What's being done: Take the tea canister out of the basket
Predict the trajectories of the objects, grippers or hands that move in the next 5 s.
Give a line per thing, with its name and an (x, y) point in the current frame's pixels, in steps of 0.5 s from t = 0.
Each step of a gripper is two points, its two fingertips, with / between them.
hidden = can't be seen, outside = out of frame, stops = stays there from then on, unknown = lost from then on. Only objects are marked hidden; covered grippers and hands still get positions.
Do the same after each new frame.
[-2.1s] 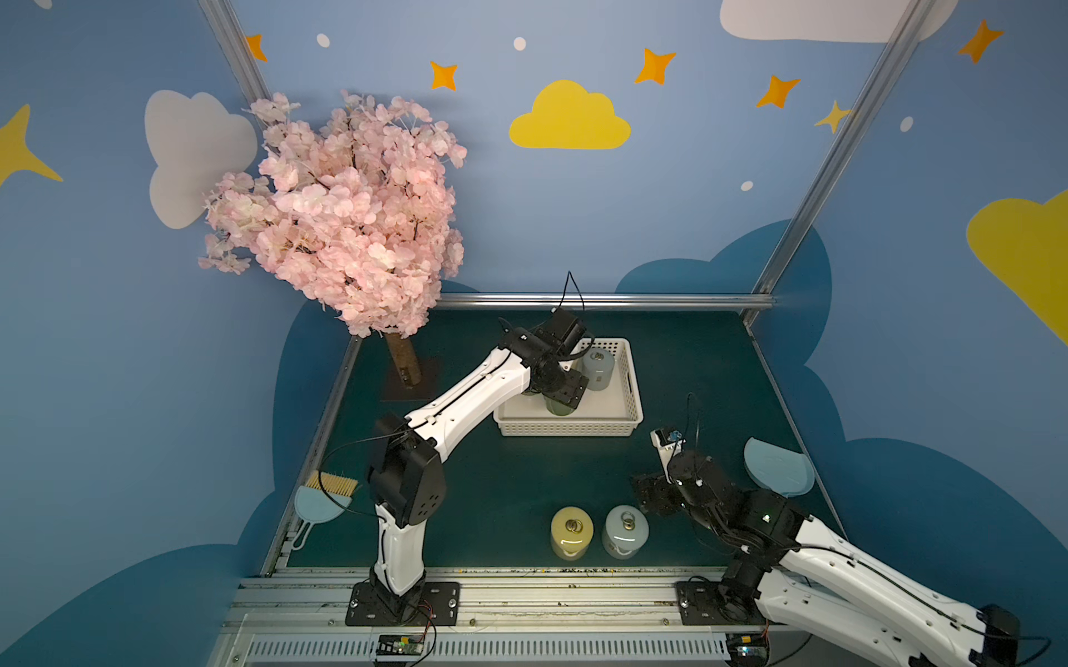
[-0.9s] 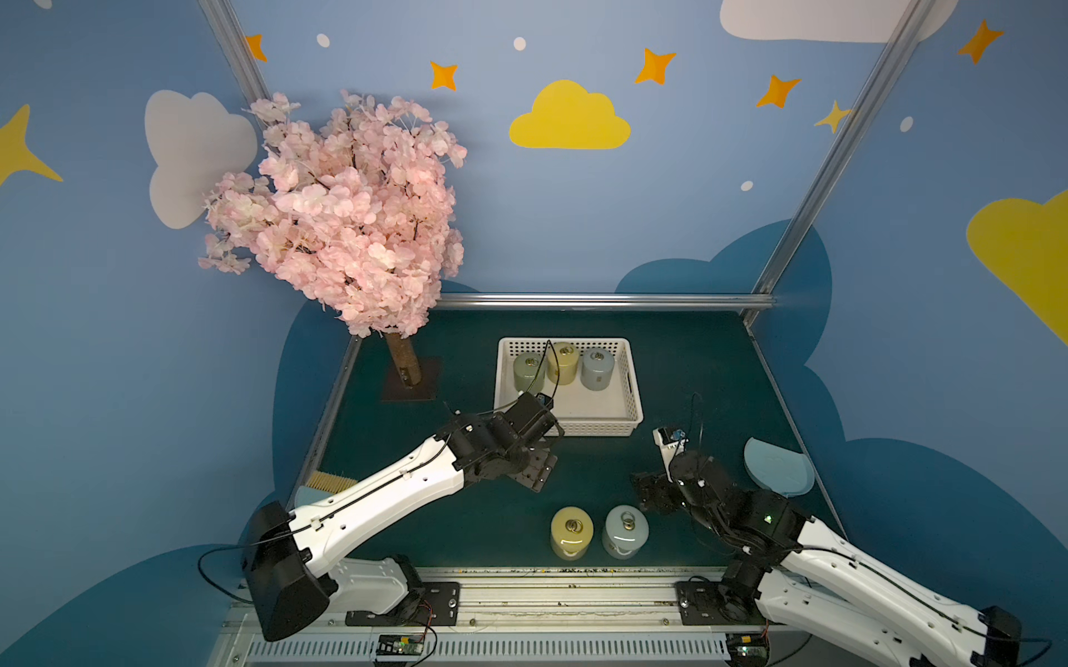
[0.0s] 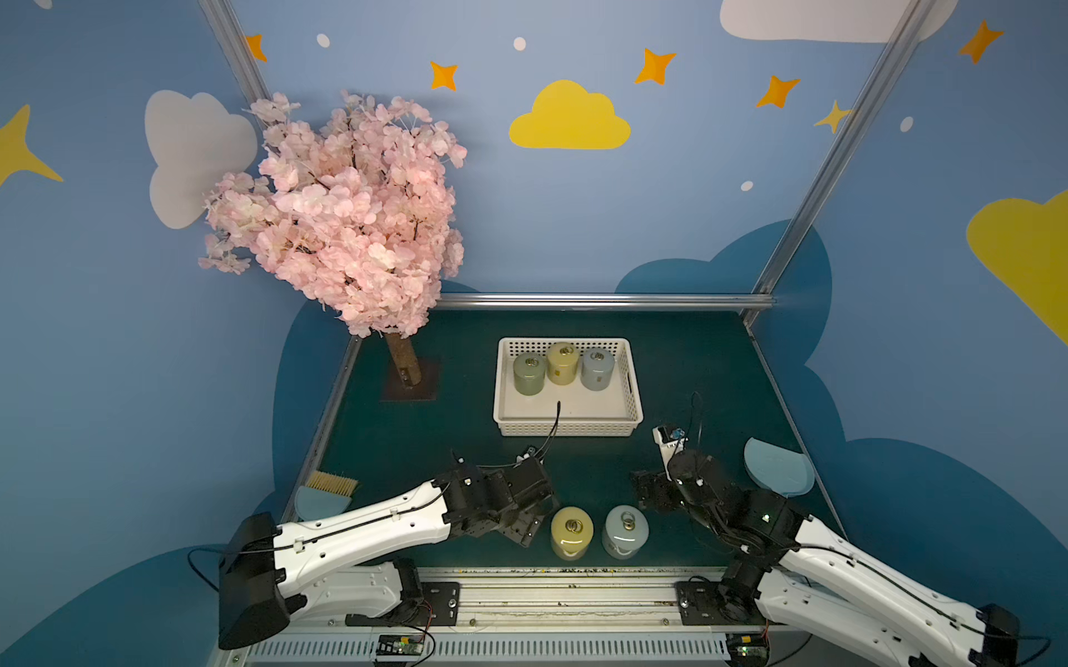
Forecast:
left gripper: (526, 544)/(497, 525) (522, 554)/(496, 535) (522, 556)/(496, 538) (522, 558)/(496, 540) (528, 560)/(492, 540) (531, 553)/(494, 531) (523, 519)/(505, 489) (514, 499)/(513, 464) (506, 492)/(518, 455) (501, 492)/(510, 452) (501, 492)/(508, 452)
right gripper: (641, 507)/(632, 475) (641, 507)/(632, 475) (641, 507)/(631, 475) (641, 507)/(631, 475) (641, 507)/(631, 475) (640, 506)/(629, 474) (641, 480)/(630, 450) (635, 443)/(625, 415) (623, 408)/(615, 381) (606, 383)/(600, 356) (598, 378)/(593, 351)

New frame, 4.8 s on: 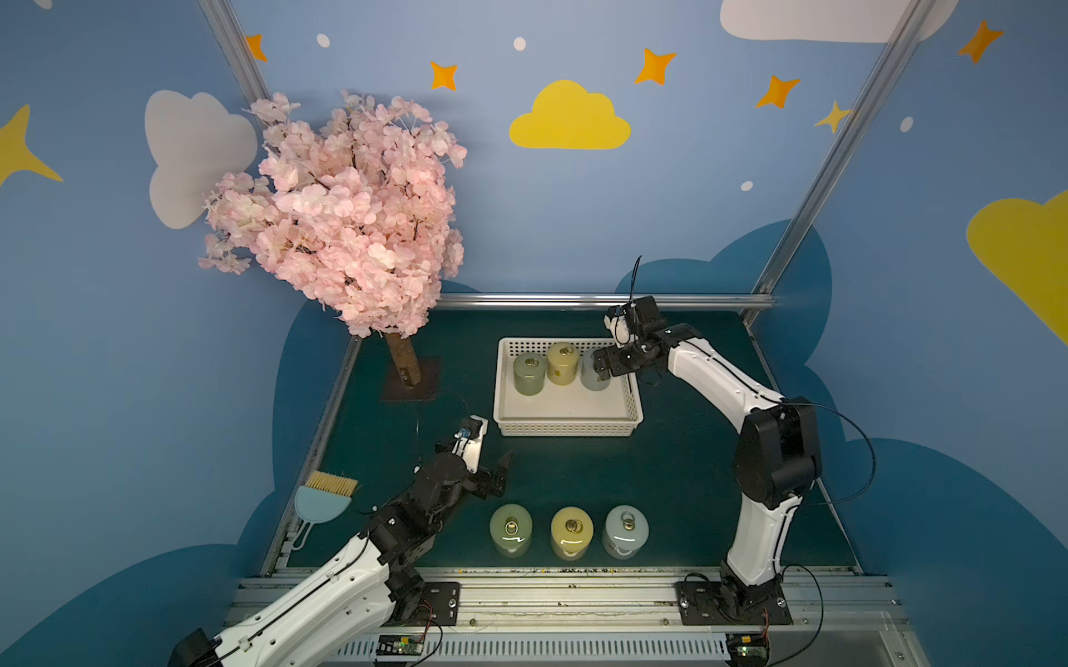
blue-grey tea canister: (596, 369) (596, 369) (596, 369) (596, 369) (597, 370) (597, 374) (601, 367) (602, 380) (610, 397) (617, 423) (618, 445)
right gripper: (601, 379)/(596, 352) (594, 377)/(589, 350) (589, 375)/(584, 350) (589, 375)/(584, 350) (589, 376)/(586, 352) (589, 377)/(587, 355) (592, 372)/(589, 349) (596, 387)/(591, 362) (606, 415)/(599, 387) (618, 444)/(607, 416) (620, 467)/(608, 437)

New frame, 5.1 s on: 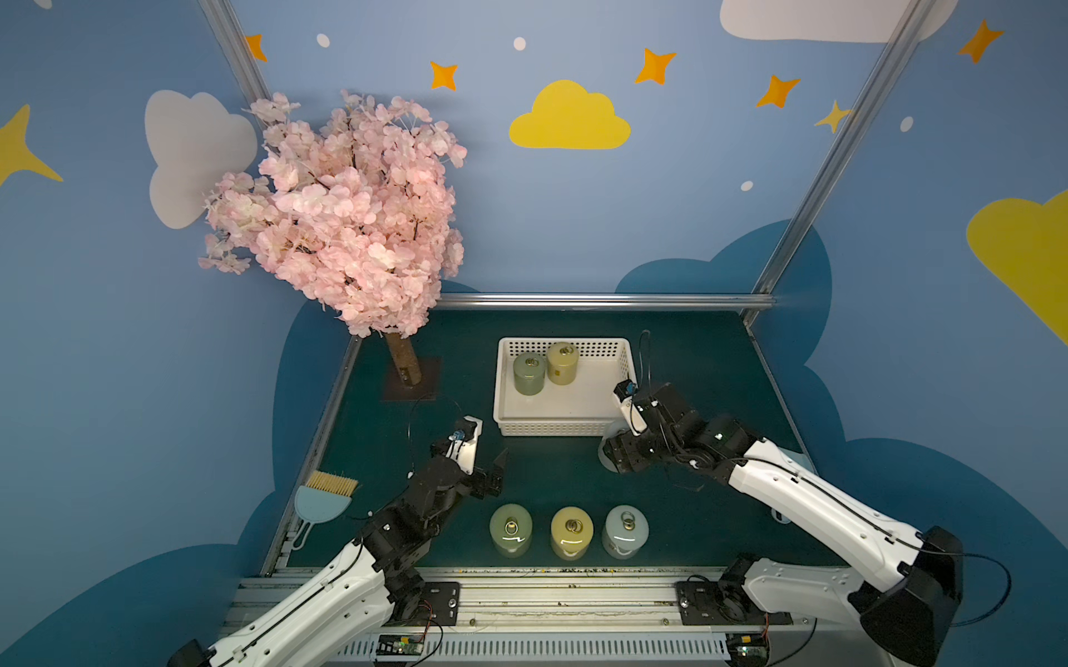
blue-grey tea canister: (617, 450) (616, 463) (615, 469) (614, 476) stops
left gripper: (497, 492)/(504, 450) (497, 492)/(504, 450) (497, 492)/(504, 450) (497, 492)/(504, 450) (497, 492)/(504, 450) (497, 492)/(504, 450) (497, 490)/(505, 447) (508, 469)/(516, 430) (524, 437)/(525, 402) (535, 410)/(523, 380) (543, 397)/(520, 378)
right gripper: (619, 472)/(607, 442) (617, 482)/(606, 452) (612, 488)/(605, 458) (611, 493)/(604, 463) (611, 497)/(604, 467) (608, 501)/(601, 467) (605, 499)/(597, 464) (608, 490)/(601, 458) (618, 490)/(610, 459) (629, 496)/(617, 466) (631, 494)/(620, 463)

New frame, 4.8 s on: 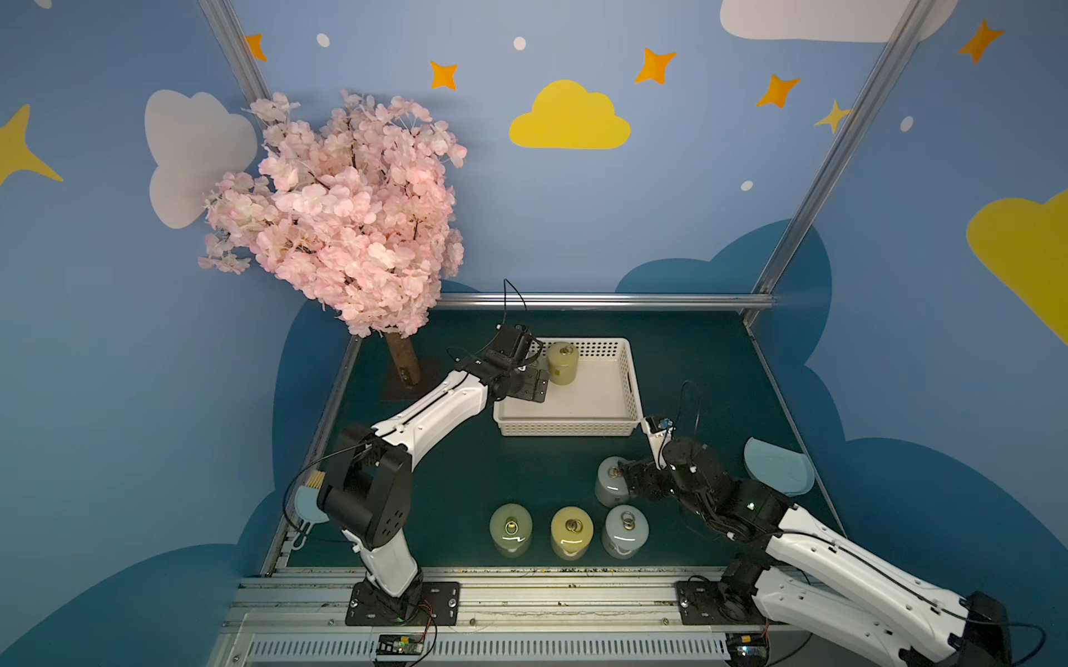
green tea canister: (529, 372) (529, 372) (529, 372) (529, 372) (529, 372) (529, 375) (526, 374) (527, 379) (531, 387) (541, 409) (552, 437)
left gripper: (541, 400)/(522, 377) (547, 393)/(518, 379) (550, 387)/(515, 378) (551, 385)/(514, 377) (548, 384)/(515, 377) (546, 384)/(516, 377) (542, 382)/(512, 375) (544, 389)/(514, 380) (546, 400)/(517, 390) (554, 429)/(527, 415) (562, 459)/(537, 444)

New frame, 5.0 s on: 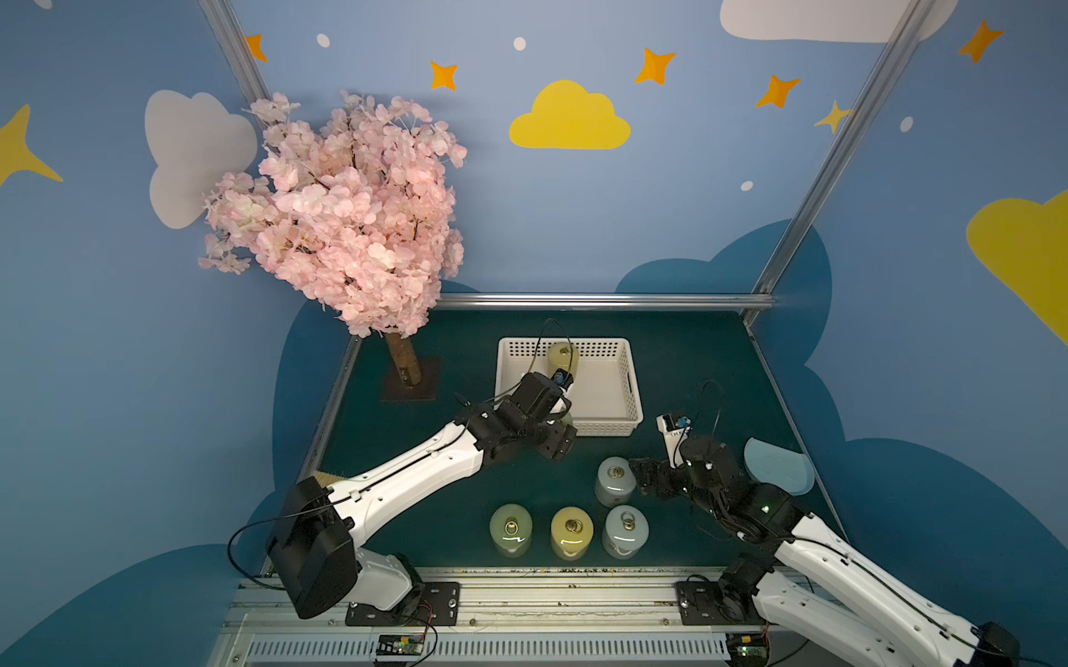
green tea canister: (552, 437) (564, 455) (571, 469) (572, 475) stops
left gripper: (562, 459)/(537, 444) (569, 482)/(549, 462) (574, 495)/(556, 472) (574, 502)/(559, 475) (576, 505)/(560, 477) (578, 507)/(561, 479) (579, 510)/(562, 480) (580, 512)/(562, 482) (587, 511)/(558, 482) (585, 500)/(559, 473) (546, 481)/(541, 450)
right gripper: (643, 492)/(631, 460) (643, 492)/(632, 460) (644, 492)/(634, 459) (644, 492)/(634, 459) (644, 492)/(634, 459) (644, 492)/(634, 459) (644, 492)/(634, 459) (644, 492)/(634, 459) (644, 491)/(634, 457) (637, 477)/(627, 446) (625, 452)/(615, 424)

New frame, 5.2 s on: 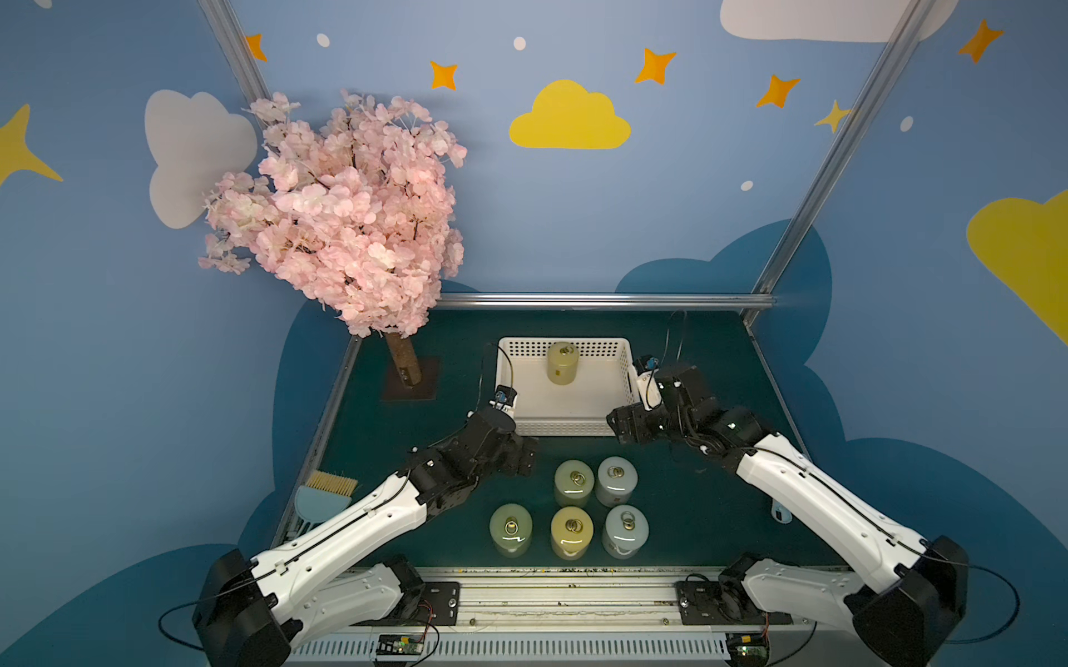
left gripper: (527, 474)/(532, 440) (504, 485)/(512, 444) (490, 487)/(496, 441) (483, 485)/(487, 438) stops
right gripper: (619, 442)/(609, 414) (597, 417)/(587, 389) (576, 395)/(568, 367) (565, 384)/(558, 356) (557, 378)/(552, 351) stops

